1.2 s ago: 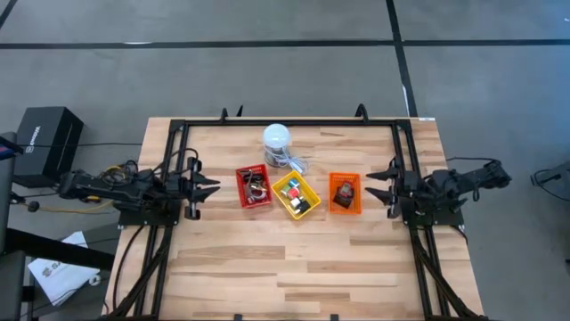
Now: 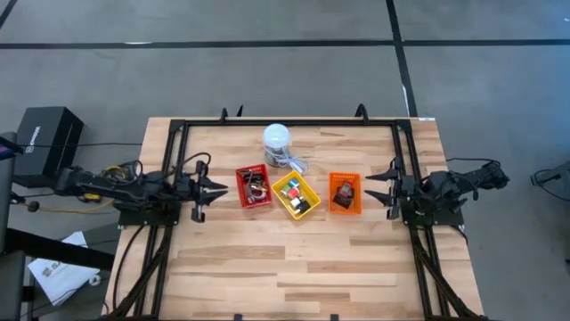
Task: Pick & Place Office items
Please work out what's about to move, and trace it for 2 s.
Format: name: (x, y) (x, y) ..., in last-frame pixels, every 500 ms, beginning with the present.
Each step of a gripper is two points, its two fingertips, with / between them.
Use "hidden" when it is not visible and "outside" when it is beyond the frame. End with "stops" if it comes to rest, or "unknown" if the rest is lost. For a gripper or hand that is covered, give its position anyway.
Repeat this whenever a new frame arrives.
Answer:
robot's right gripper: (365, 190)/(366, 178) (365, 190)/(366, 178) (367, 208)/(364, 196) (367, 216)/(363, 204) (366, 220)/(362, 208)

